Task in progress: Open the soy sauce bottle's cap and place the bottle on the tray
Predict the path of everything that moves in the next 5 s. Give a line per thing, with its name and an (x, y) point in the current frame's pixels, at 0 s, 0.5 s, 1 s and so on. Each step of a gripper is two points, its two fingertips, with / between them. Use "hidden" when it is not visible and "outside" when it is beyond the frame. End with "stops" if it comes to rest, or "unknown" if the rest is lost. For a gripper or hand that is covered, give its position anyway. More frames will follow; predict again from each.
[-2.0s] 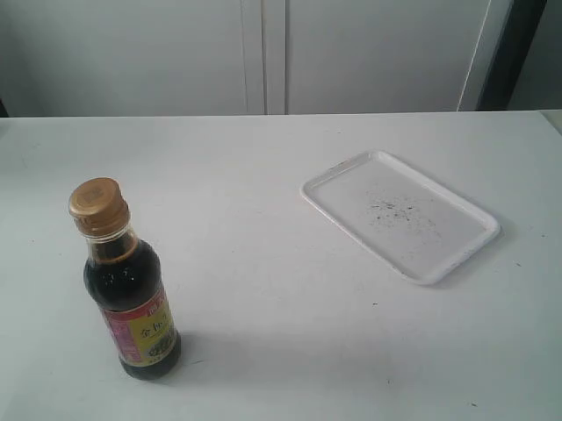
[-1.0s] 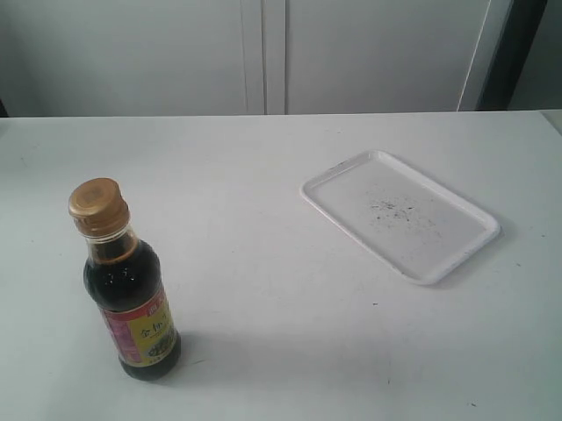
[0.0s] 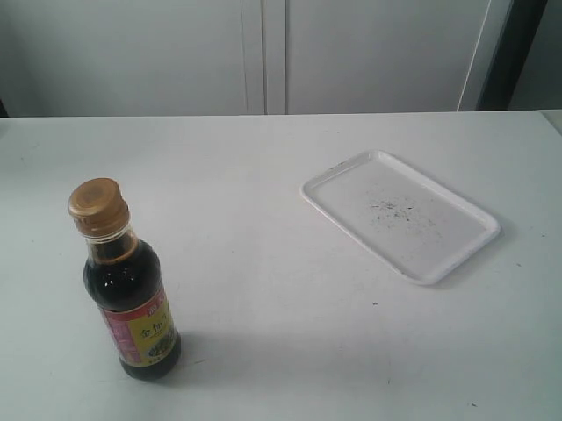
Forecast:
soy sauce bottle with flip cap: (128, 284) (128, 284) (128, 284) (128, 284) (128, 284) (128, 284) (129, 283) (133, 283) (143, 284) stops
robot's left gripper: outside (14, 35)/(47, 50) (105, 79)/(155, 127) (113, 108)/(170, 149) (107, 163)/(164, 205) (131, 219)/(183, 258) (145, 244)/(194, 283) (152, 260)/(200, 301) (162, 266)/(193, 305) stops

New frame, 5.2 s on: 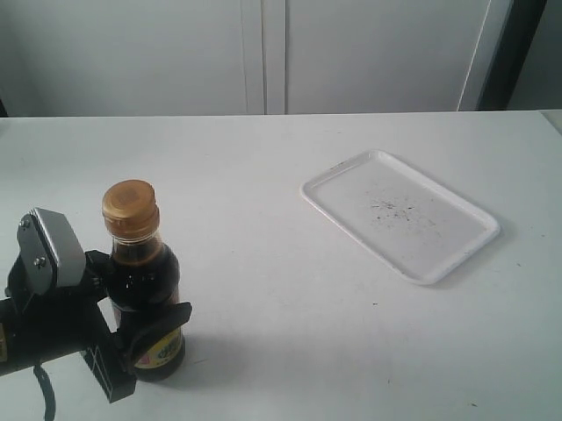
robot's right gripper: outside outside outside outside (427, 23)/(427, 23) (357, 83)/(357, 83) (264, 169)/(264, 169) (195, 176)/(195, 176) (164, 181)/(164, 181) (148, 187)/(148, 187) (139, 178)/(139, 178)

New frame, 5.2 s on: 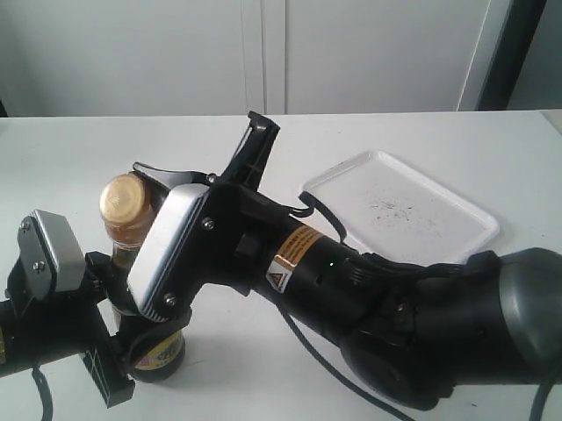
soy sauce bottle with flip cap: (145, 284) (145, 285) (145, 286) (145, 286) (145, 286) (144, 285) (126, 254) (132, 183) (196, 155) (275, 139) (341, 127)
robot's left gripper: (166, 268)/(195, 310) (166, 268)/(195, 310) (166, 268)/(195, 310) (166, 268)/(195, 310) (166, 268)/(195, 310) (163, 265)/(194, 305) (144, 236)/(180, 273) (146, 162)/(185, 189) (206, 129)/(243, 153) (296, 111)/(336, 135) (348, 114)/(389, 135)
robot's right gripper: (132, 174)/(132, 174) (68, 171)/(68, 171) (178, 114)/(178, 114) (230, 157)/(230, 157) (356, 216)/(356, 216) (455, 219)/(456, 219) (447, 204)/(447, 204) (477, 187)/(477, 187) (526, 167)/(526, 167) (521, 166)/(521, 166) (538, 179)/(538, 179)

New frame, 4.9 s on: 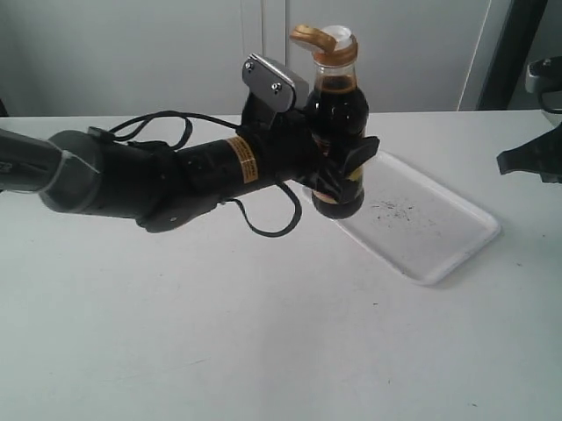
soy sauce bottle with flip cap: (338, 125) (354, 132) (370, 139) (385, 146) (387, 148) stops
robot's left gripper: (343, 114)/(383, 136) (360, 116)/(399, 134) (376, 120)/(416, 135) (387, 133)/(427, 149) (389, 137)/(428, 153) (387, 131)/(443, 158) (384, 106)/(445, 131) (383, 79)/(448, 101) (385, 32)/(457, 51) outside/(456, 18) outside
robot's right gripper: (540, 176)/(540, 176) (532, 182)/(532, 182) (529, 178)/(530, 178) (529, 177)/(529, 177) (529, 177)/(529, 177) (528, 175)/(528, 175) (528, 174)/(528, 174) (526, 171)/(526, 171) stops

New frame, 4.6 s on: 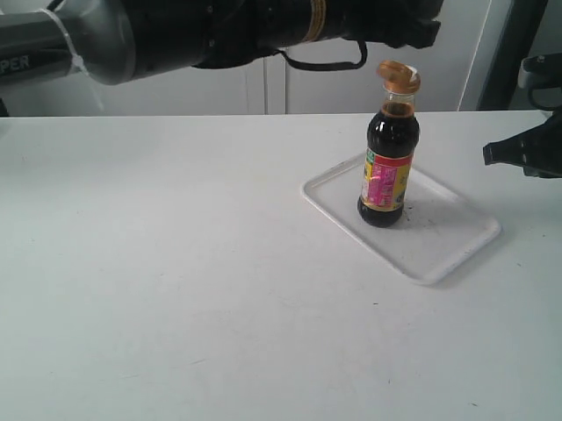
robot's left gripper: outside/(450, 9) outside outside outside outside outside outside outside outside outside outside
robot's right gripper: (526, 170)/(526, 170) (524, 169)/(524, 169) (524, 167)/(524, 167) (520, 175)/(520, 175) (528, 157)/(528, 157) (503, 101)/(503, 101) (522, 101)/(522, 101) (557, 84)/(557, 84) outside outside outside

